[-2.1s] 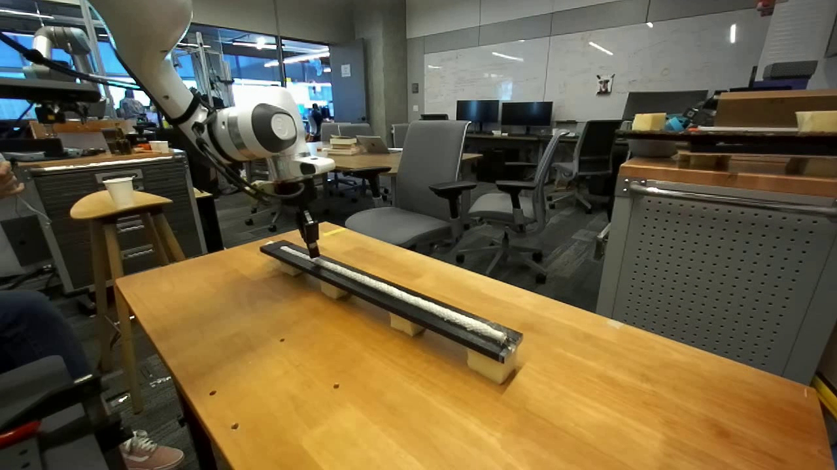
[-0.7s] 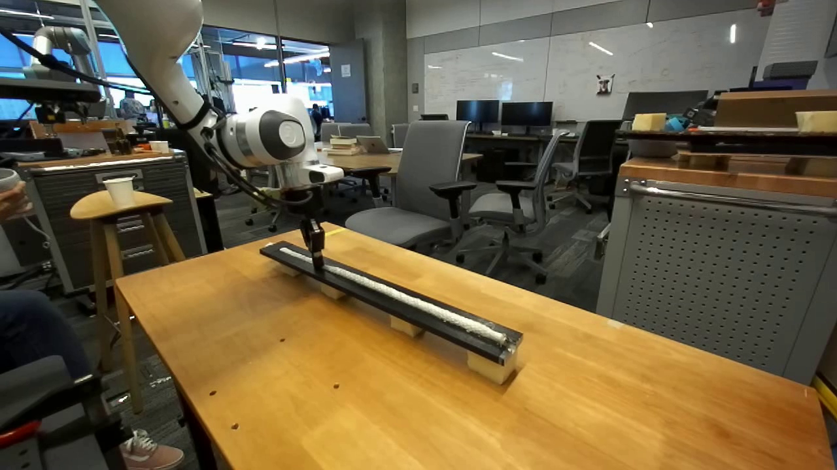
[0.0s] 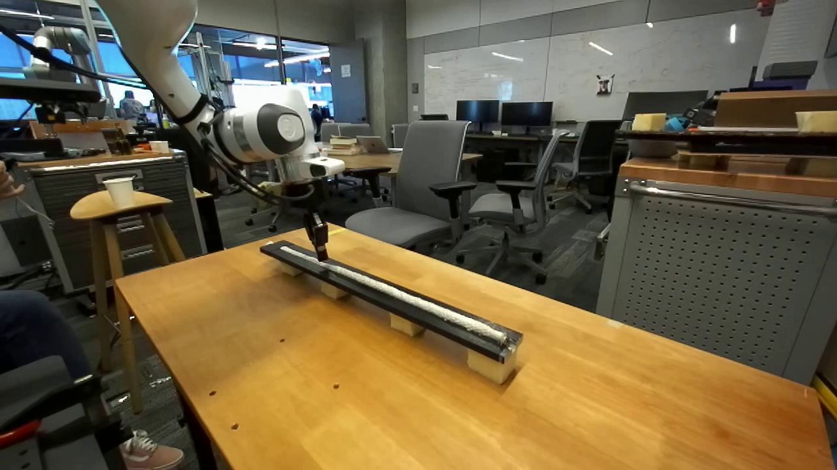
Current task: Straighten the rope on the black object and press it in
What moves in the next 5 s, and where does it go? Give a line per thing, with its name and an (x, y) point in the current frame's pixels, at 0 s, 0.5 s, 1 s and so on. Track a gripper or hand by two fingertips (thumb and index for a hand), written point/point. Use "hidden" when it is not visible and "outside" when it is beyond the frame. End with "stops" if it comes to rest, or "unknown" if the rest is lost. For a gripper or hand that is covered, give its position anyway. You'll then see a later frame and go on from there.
white VR controller: (0, 172) (4, 183) (11, 198) (7, 191) (3, 183) (6, 184) (8, 191) (12, 204) (13, 202) (9, 194) (13, 200)
human hand: (3, 164)/(24, 188) (19, 180)/(36, 204) (32, 194)/(45, 218) (26, 187)/(42, 212) (19, 179)/(39, 205) (25, 180)/(46, 205) (28, 185)/(46, 210) (35, 200)/(48, 224) (35, 200)/(49, 223) (30, 189)/(48, 213) (36, 194)/(52, 220)
gripper: (324, 259)/(324, 259) (333, 260)/(333, 260) (334, 269)/(334, 269) (335, 273)/(335, 272) (337, 271)/(337, 271) (349, 267)/(349, 267) (357, 267)/(357, 267) (354, 274)/(354, 274) (354, 277)/(354, 277) (358, 275)/(358, 275) (365, 274)/(365, 274)

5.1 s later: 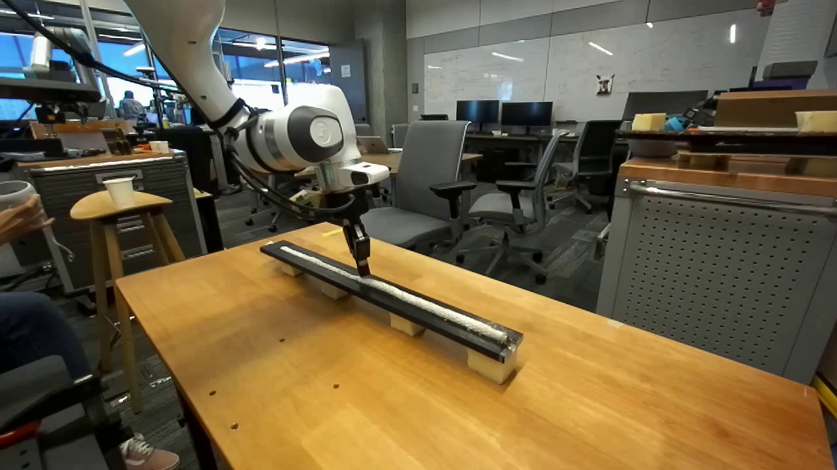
white VR controller: (13, 201) (17, 212) (11, 202) (4, 186) (9, 195) (14, 204) (18, 207) (15, 202) (23, 211) (29, 219) (18, 208)
human hand: (37, 195)/(52, 221) (43, 208)/(53, 233) (33, 198)/(50, 223) (21, 181)/(45, 207) (30, 191)/(48, 216) (39, 200)/(53, 224) (44, 202)/(59, 225) (40, 195)/(57, 219) (50, 206)/(64, 228) (58, 215)/(69, 237) (45, 203)/(61, 226)

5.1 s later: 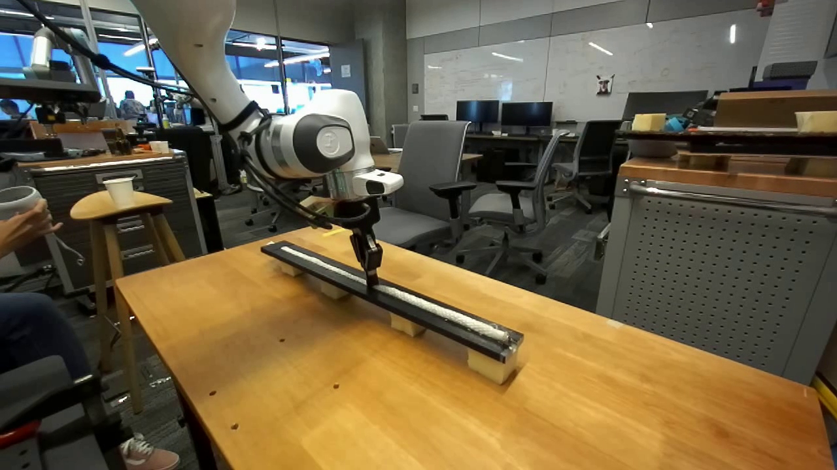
white VR controller: (17, 206) (16, 203) (18, 210) (23, 224) (19, 221) (14, 213) (17, 215) (26, 229) (24, 226) (31, 231) (37, 235)
human hand: (43, 201)/(60, 225) (42, 195)/(61, 220) (45, 205)/(61, 230) (51, 220)/(64, 245) (45, 216)/(60, 241) (38, 208)/(57, 233) (41, 210)/(61, 235) (53, 225)/(66, 250) (51, 223)/(66, 246) (57, 227)/(71, 251) (64, 232)/(77, 256)
gripper: (374, 284)/(373, 284) (381, 283)/(381, 282) (385, 283)/(385, 283) (386, 289)/(386, 289) (386, 290)/(386, 290) (388, 290)/(388, 290) (394, 291)/(394, 291) (396, 296)/(396, 296) (397, 296)/(396, 296) (402, 294)/(402, 294) (408, 295)/(407, 294)

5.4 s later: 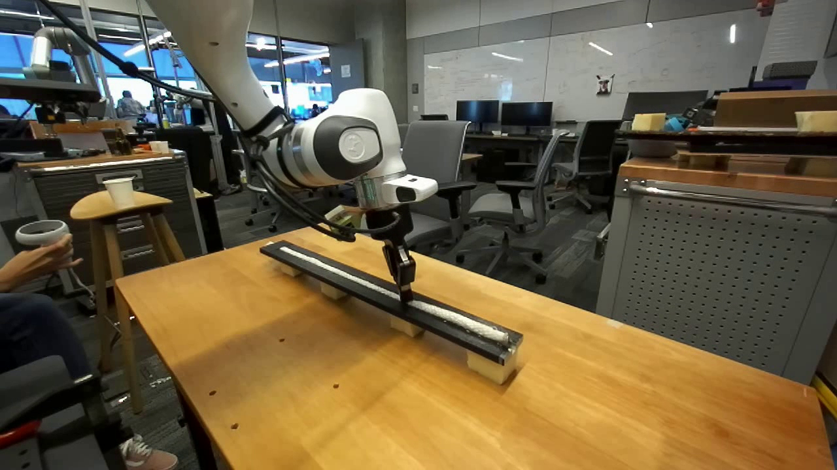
white VR controller: (42, 239) (27, 223) (21, 215) (28, 227) (50, 247) (34, 228) (26, 219) (36, 231) (50, 245) (47, 240) (44, 238)
human hand: (69, 236)/(81, 260) (53, 218)/(72, 243) (45, 209)/(69, 235) (54, 221)/(73, 247) (75, 244)/(86, 270) (59, 223)/(80, 249) (47, 212)/(74, 240) (60, 225)/(81, 253) (76, 243)/(89, 269) (73, 237)/(89, 263) (70, 234)/(88, 260)
gripper: (408, 301)/(408, 301) (409, 300)/(409, 300) (421, 296)/(421, 295) (423, 297)/(423, 297) (422, 308)/(422, 308) (423, 307)/(423, 307) (441, 300)/(441, 300) (447, 297)/(447, 297) (441, 309)/(441, 309) stops

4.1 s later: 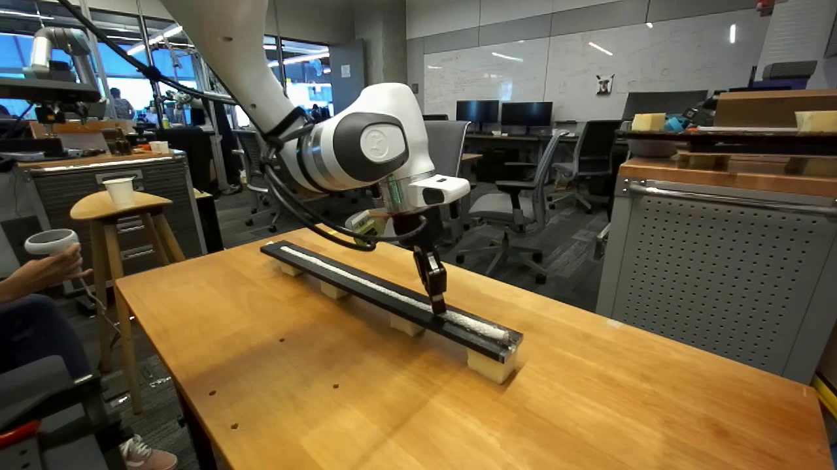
white VR controller: (51, 247) (46, 239) (44, 237) (43, 236) (44, 237) (47, 240) (51, 243) (54, 246) (58, 249) (61, 251) (41, 231)
human hand: (77, 244)/(90, 270) (72, 236)/(89, 262) (70, 233)/(88, 260) (68, 232)/(88, 259) (69, 233)/(88, 260) (72, 236)/(90, 263) (75, 240)/(92, 266) (77, 243)/(94, 270) (80, 247)/(97, 274) (84, 247)/(102, 276) (62, 223)/(90, 252)
gripper: (440, 313)/(440, 312) (441, 315)/(441, 315) (448, 311)/(448, 310) (462, 301)/(462, 301) (459, 311)/(459, 311) (456, 322)/(456, 321) (461, 320)/(461, 320) (475, 311)/(475, 311) (474, 316)/(474, 316) (475, 329)/(474, 329) (477, 326)/(477, 326)

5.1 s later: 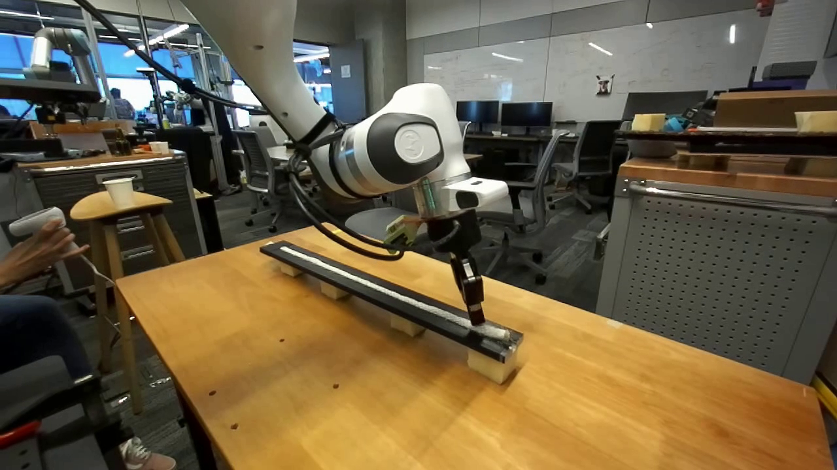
white VR controller: (38, 227) (42, 235) (52, 250) (53, 256) (45, 242) (51, 242) (53, 244) (53, 245) (52, 247) (54, 246) (66, 258)
human hand: (59, 219)/(88, 248) (64, 229)/(89, 258) (75, 247)/(93, 275) (77, 252)/(93, 281) (68, 237)/(91, 267) (74, 236)/(97, 266) (76, 238)/(98, 267) (75, 239)/(97, 268) (73, 240)/(96, 269) (75, 240)/(98, 270) (88, 254)/(105, 283)
gripper: (479, 323)/(479, 323) (488, 310)/(488, 310) (482, 320)/(482, 320) (479, 327)/(478, 327) (482, 327)/(482, 327) (494, 327)/(494, 327) (493, 328)/(493, 328) (490, 336)/(490, 336) (492, 334)/(491, 334) (503, 332)/(503, 331) (502, 335)/(502, 335)

